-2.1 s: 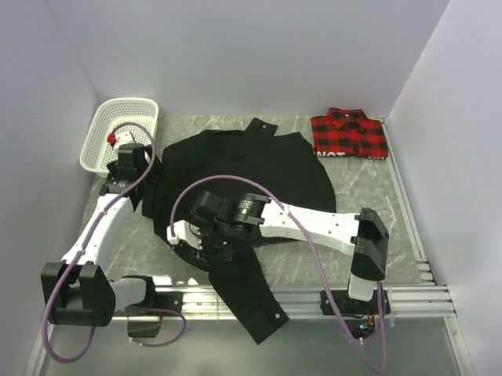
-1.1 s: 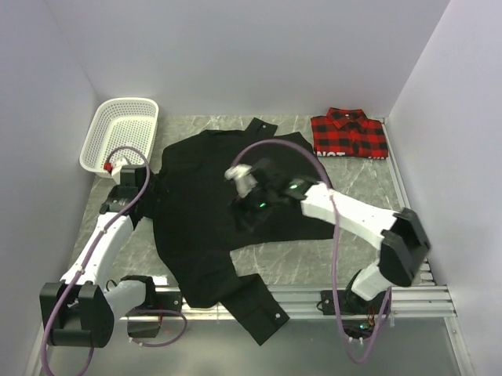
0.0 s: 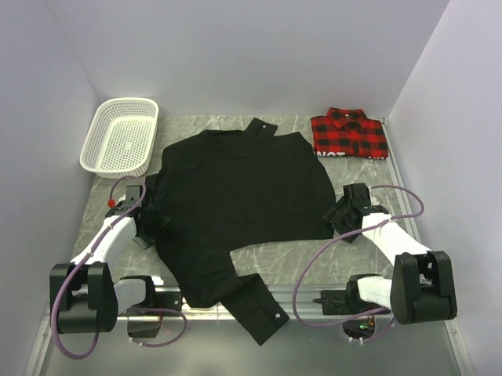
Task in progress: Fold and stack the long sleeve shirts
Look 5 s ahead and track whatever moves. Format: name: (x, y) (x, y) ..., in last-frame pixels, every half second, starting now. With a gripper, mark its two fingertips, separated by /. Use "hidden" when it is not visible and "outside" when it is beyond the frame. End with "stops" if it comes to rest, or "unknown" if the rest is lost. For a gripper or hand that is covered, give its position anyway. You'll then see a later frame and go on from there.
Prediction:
black long sleeve shirt: (238, 205) (238, 205) (238, 206) (238, 206) (238, 205) (238, 201) (238, 197) (238, 198) (238, 198) (239, 196) (239, 193)
robot's left gripper: (153, 242)/(166, 227) (154, 243)/(167, 227) (155, 242)/(168, 227) (159, 244)/(169, 231) (159, 240)/(169, 229) (160, 213)/(163, 210) (150, 228)/(164, 212) (157, 243)/(167, 232) (163, 238)/(163, 238) (158, 231)/(158, 231) (159, 208)/(159, 208)
robot's right gripper: (326, 223)/(339, 236) (325, 223)/(338, 236) (323, 230)/(331, 236) (326, 235)/(326, 235) (322, 232)/(322, 232) (321, 230)/(321, 230) (322, 228)/(322, 228) (322, 227)/(322, 227) (324, 227)/(324, 227) (330, 224)/(330, 224) (326, 203)/(326, 203)

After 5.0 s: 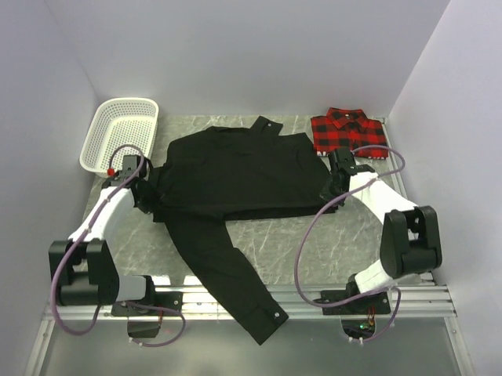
robot's left gripper: (160, 207)/(160, 207) (161, 196)/(164, 193) (155, 190)/(167, 179) (157, 204)/(168, 193) (151, 222)/(161, 209) (149, 222)/(159, 209) (153, 222)/(158, 216) (153, 224)/(155, 220) (145, 224)/(153, 213) (129, 218)/(147, 198) (126, 213)/(145, 193)
robot's right gripper: (326, 203)/(326, 203) (318, 189)/(328, 195) (314, 176)/(326, 182) (306, 188)/(315, 194) (313, 190)/(323, 197) (299, 187)/(308, 192) (240, 201)/(246, 203) (256, 214)/(260, 216) (267, 215)/(273, 216) (243, 256)/(252, 243) (237, 271)/(243, 258)

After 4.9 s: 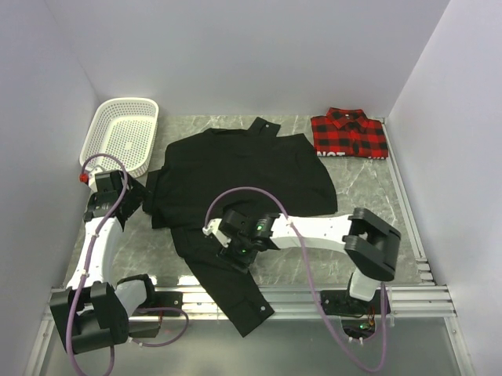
black long sleeve shirt: (236, 193) (236, 193) (237, 186) (237, 186) (237, 186) (237, 186) (237, 186) (239, 177) stops
robot's left gripper: (126, 213)/(144, 194) (127, 212)/(145, 193) (128, 213)/(147, 194) (130, 212)/(148, 194) (131, 211)/(149, 193) (132, 212)/(150, 193) (133, 211)/(151, 193) (135, 210)/(152, 192) (140, 208)/(157, 191) (145, 206)/(162, 189) (146, 206)/(163, 190)
robot's right gripper: (237, 271)/(244, 256) (234, 258)/(234, 258) (229, 211)/(240, 203) (245, 233)/(259, 226) (247, 245)/(263, 242) (250, 252)/(256, 250) (250, 242)/(250, 242) (233, 151)/(233, 151) (209, 114)/(209, 114) (197, 106)/(197, 106) (206, 146)/(206, 146)

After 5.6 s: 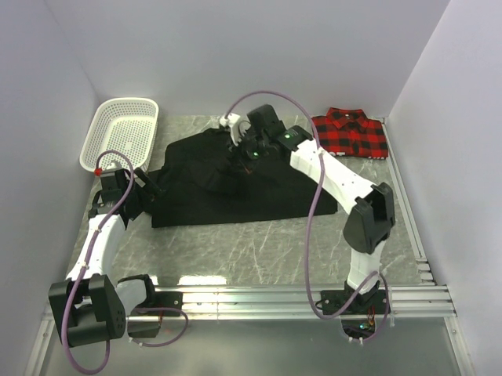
robot's left gripper: (145, 206)/(162, 190) (145, 206)/(162, 190) (145, 206)/(162, 190) (145, 206)/(162, 190) (145, 206)/(162, 190) (146, 206)/(164, 190) (163, 202)/(181, 187) (167, 211)/(183, 194) (168, 215)/(184, 198) (165, 217)/(181, 200) (181, 183)/(196, 170)
robot's right gripper: (231, 169)/(231, 169) (263, 196)/(263, 196) (278, 194)/(278, 194) (291, 194)/(291, 194) (294, 187)/(301, 186) (296, 178)/(310, 181) (288, 199)/(298, 205) (292, 197)/(293, 198) (297, 200)/(297, 200) (301, 202)/(303, 204) (283, 168)/(294, 174)

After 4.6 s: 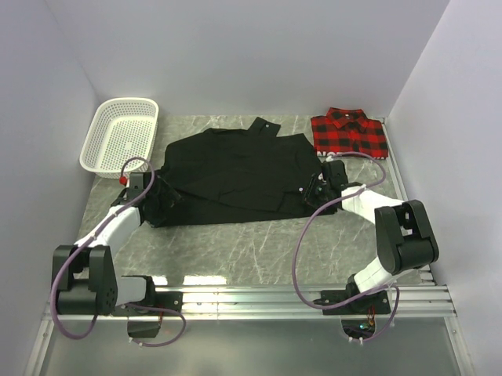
black long sleeve shirt: (241, 177) (241, 177) (241, 177) (240, 176) (239, 176) (239, 176) (240, 177) (242, 178) (243, 180) (245, 191) (247, 203)
robot's left gripper: (165, 217)/(181, 199) (187, 179)/(200, 167) (203, 175)/(207, 172) (199, 190)/(202, 187) (193, 192)/(197, 187) (185, 185)/(190, 179) (183, 195)/(187, 190) (168, 195)/(181, 178) (174, 212)/(186, 199) (173, 227)/(181, 211) (156, 219)/(169, 200)
robot's right gripper: (299, 201)/(305, 204) (276, 162)/(286, 168) (218, 157)/(226, 162) (210, 172)/(218, 178) (247, 161)/(254, 169) (242, 162)/(250, 167) (261, 190)/(267, 197) (301, 181)/(311, 187) (316, 200)/(321, 204) (319, 225)/(326, 229) (313, 203)/(331, 211)

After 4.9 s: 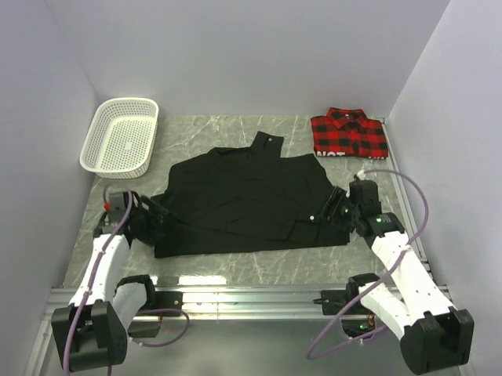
black long sleeve shirt: (247, 203) (247, 203) (247, 205) (249, 216) (249, 221) (249, 221) (249, 221) (249, 221) (246, 215) (243, 210) (243, 210)
robot's left gripper: (164, 234)/(174, 215) (176, 203)/(194, 191) (183, 212)/(202, 203) (177, 225)/(198, 216) (197, 147)/(218, 146) (228, 149)/(243, 152) (237, 160)/(248, 163) (240, 160)/(240, 160) (204, 122)/(204, 122) (236, 130)/(253, 133) (185, 144)/(207, 137)
robot's right gripper: (317, 214)/(333, 222) (287, 197)/(306, 200) (283, 209)/(301, 209) (290, 230)/(309, 229) (284, 192)/(307, 193) (281, 207)/(303, 209) (280, 216)/(301, 217) (279, 220)/(300, 221) (278, 220)/(299, 221) (277, 219)/(298, 221) (285, 212)/(305, 215)

